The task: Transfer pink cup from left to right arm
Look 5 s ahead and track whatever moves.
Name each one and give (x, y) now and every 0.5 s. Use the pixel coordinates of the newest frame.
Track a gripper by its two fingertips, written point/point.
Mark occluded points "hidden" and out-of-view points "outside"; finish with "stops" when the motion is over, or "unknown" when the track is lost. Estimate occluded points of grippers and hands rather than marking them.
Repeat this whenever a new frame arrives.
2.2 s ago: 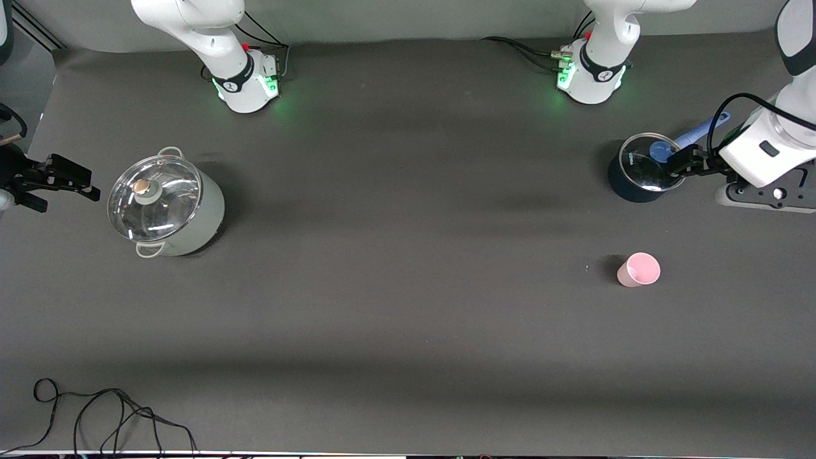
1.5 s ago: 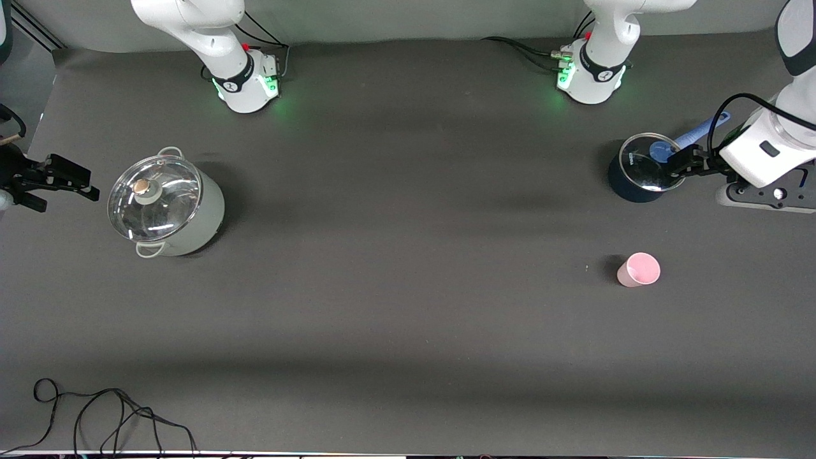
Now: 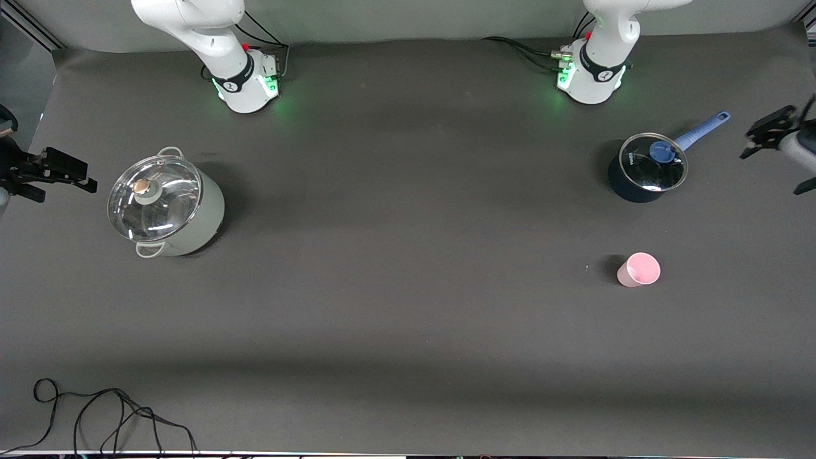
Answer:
pink cup: (639, 269) (639, 269) (639, 269) (639, 269) (639, 269) (638, 269) (634, 269) (632, 270) (624, 273) (588, 286) (525, 312)
robot's left gripper: (748, 156)/(797, 190) (794, 172)/outside (770, 216)/(786, 256) (715, 239)/(728, 274) (684, 240)/(694, 273) (658, 244)/(666, 277) (637, 249)/(644, 282) (625, 254)/(631, 287) (616, 262)/(621, 286) (583, 269)/(587, 295) (506, 305)/(514, 333)
robot's right gripper: (46, 198)/(94, 189) (45, 196)/(93, 189) (45, 196)/(93, 189) (46, 196)/(93, 189) (47, 196)/(94, 190) (47, 196)/(95, 190) (47, 196)/(95, 190) (47, 197)/(95, 190) (48, 197)/(95, 190) (48, 196)/(95, 190) (39, 162)/(79, 179)

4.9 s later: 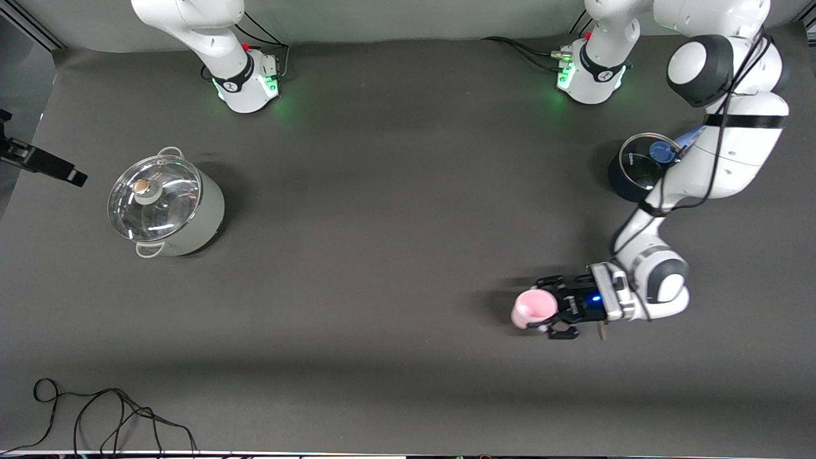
pink cup: (534, 309) (484, 330) (427, 324) (370, 318) (344, 301) (329, 290) (324, 285) (313, 273) (310, 268) (307, 264) (306, 262)
robot's left gripper: (519, 298)/(525, 326) (467, 322)/(478, 352) (412, 326)/(427, 358) (353, 311)/(373, 342) (320, 291)/(340, 321) (315, 289)/(336, 318) (308, 280)/(328, 310) (297, 268)/(317, 298) (292, 260)/(313, 290) stops
robot's right gripper: (42, 169)/(83, 182) (53, 153)/(88, 177) (68, 152)/(104, 176) (89, 157)/(127, 179) (109, 169)/(148, 192) (170, 202)/(208, 228) (245, 197)/(285, 218) (271, 234)/(309, 258) (281, 252)/(318, 276) (280, 254)/(314, 276) (290, 265)/(296, 269)

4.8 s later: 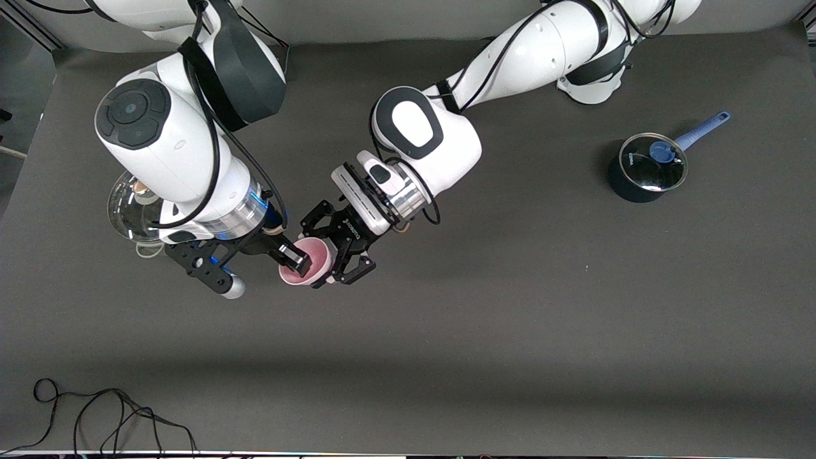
pink cup: (306, 261) (306, 262) (297, 270) (265, 290) (205, 310) (96, 310) (110, 310) (131, 310) (148, 310) (155, 311) (157, 311)
robot's left gripper: (290, 258)/(311, 288) (291, 259)/(311, 289) (290, 259)/(311, 289) (293, 255)/(321, 295) (306, 273)/(334, 314) (363, 318)/(379, 364) (384, 278)/(396, 327) (405, 231)/(440, 270) (452, 225)/(502, 232) (535, 225)/(587, 221) (615, 231)/(669, 229)
robot's right gripper: (286, 260)/(306, 273) (291, 266)/(295, 268) (291, 266)/(294, 268) (251, 283)/(253, 284) (204, 299)/(206, 301) (82, 309)/(85, 310) (51, 301)/(54, 300) (94, 313)/(96, 313) (139, 320)/(141, 319) (144, 321)/(147, 320) (126, 320)/(152, 312)

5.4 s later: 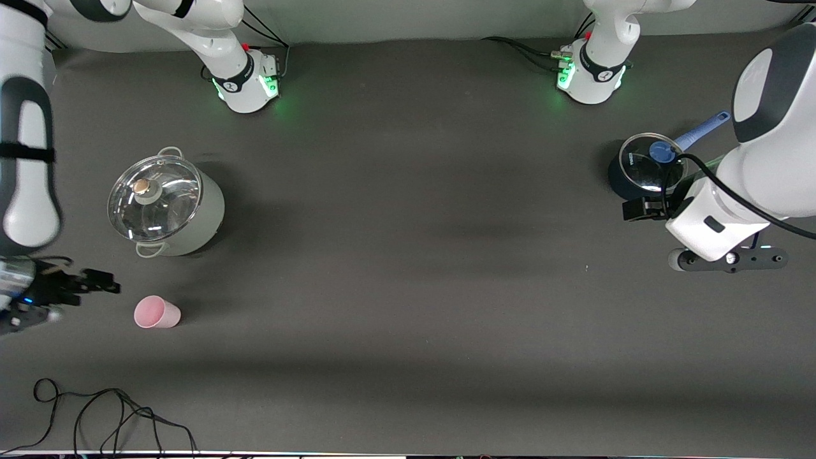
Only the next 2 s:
robot's left gripper: (633, 215)/(688, 213) (654, 213)/(709, 211) (687, 203)/(743, 205) (689, 183)/(747, 188) (686, 181)/(741, 187)
robot's right gripper: (81, 301)/(118, 290) (46, 262)/(87, 256) (65, 235)/(109, 230) (71, 217)/(114, 217) (68, 212)/(116, 212)

